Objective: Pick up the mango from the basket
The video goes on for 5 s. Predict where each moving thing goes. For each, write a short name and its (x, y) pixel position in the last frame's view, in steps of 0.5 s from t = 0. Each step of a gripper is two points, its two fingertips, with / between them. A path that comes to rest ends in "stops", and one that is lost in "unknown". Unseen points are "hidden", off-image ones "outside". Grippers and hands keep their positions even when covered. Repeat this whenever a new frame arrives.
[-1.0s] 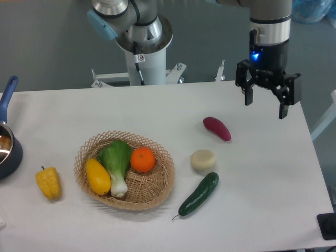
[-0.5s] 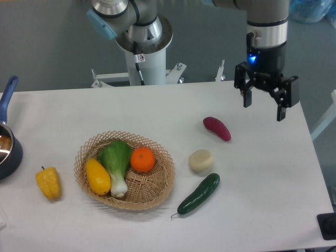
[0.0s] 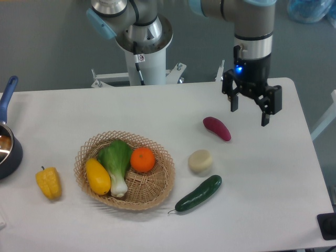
yellow mango: (98, 176) (98, 176) (98, 176) (98, 176) (98, 176) (98, 176) (98, 176) (98, 176) (96, 175) (98, 176) (132, 182)
gripper: (270, 121)/(241, 108) (229, 133)/(198, 122) (174, 138)/(142, 135) (147, 151)/(114, 150) (125, 168)/(94, 166) (121, 175)/(91, 173) (121, 176)/(91, 174) (119, 178)/(90, 175) (111, 177)/(94, 176) (109, 178)/(95, 177) (146, 180)/(130, 179)

